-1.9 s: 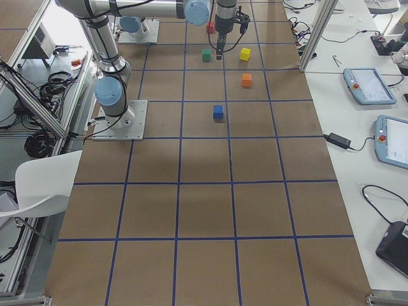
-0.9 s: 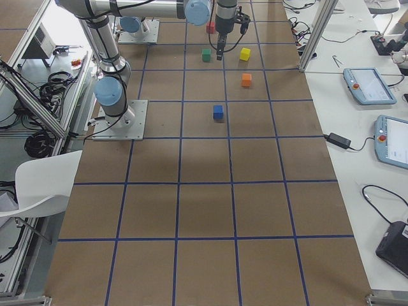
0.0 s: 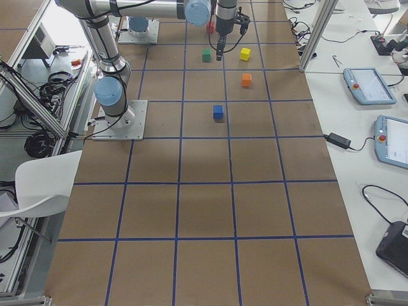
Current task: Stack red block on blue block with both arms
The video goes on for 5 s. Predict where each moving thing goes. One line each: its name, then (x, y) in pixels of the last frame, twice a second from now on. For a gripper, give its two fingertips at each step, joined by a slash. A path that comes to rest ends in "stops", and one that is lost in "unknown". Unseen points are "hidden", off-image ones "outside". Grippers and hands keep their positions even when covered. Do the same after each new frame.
red block: (211, 28) (211, 28) (211, 28) hidden hidden hidden (217, 71) (217, 72) stops
left gripper: (211, 31)/(211, 26) (211, 31)/(211, 26) (211, 31)/(211, 27) (216, 30)/(216, 26) (220, 29)/(220, 25) (220, 44)/(220, 40) (218, 67)/(218, 63) (222, 59)/(222, 54) (228, 42)/(228, 37) (232, 30)/(232, 25) outside
right gripper: (219, 61)/(219, 55) (219, 61)/(219, 55) (219, 61)/(219, 55) (218, 61)/(219, 55) (218, 61)/(219, 55) (218, 61)/(219, 55) (218, 61)/(219, 55) (216, 61)/(217, 56) (213, 62)/(215, 57) (211, 64)/(214, 59) (212, 69)/(214, 64)

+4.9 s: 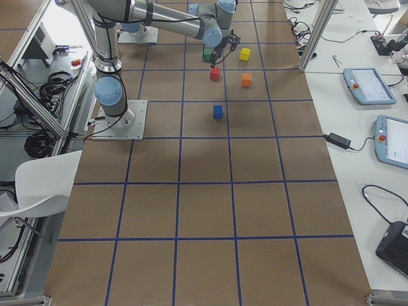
red block: (215, 74) (215, 74) (215, 74) (217, 78) (219, 85) (221, 91) (221, 96) (221, 100) (220, 103) stops
right gripper: (212, 68)/(214, 62) (213, 73)/(215, 68) (212, 77)/(215, 71) (214, 82)/(217, 76) (218, 88)/(220, 83) (220, 94)/(222, 89) (220, 99)/(221, 94) (220, 104)/(221, 99) (220, 107)/(220, 101) stops

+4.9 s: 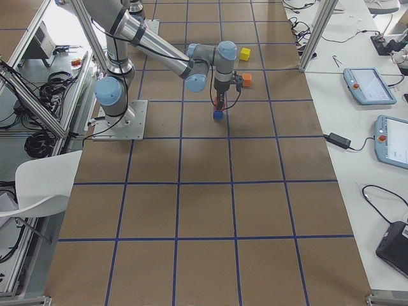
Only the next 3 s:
right gripper: (219, 108)/(220, 103) (221, 109)/(222, 102) (224, 109)/(224, 102) (224, 98)/(225, 92) (222, 68)/(223, 62) (223, 59)/(224, 53) (224, 50)/(224, 45)

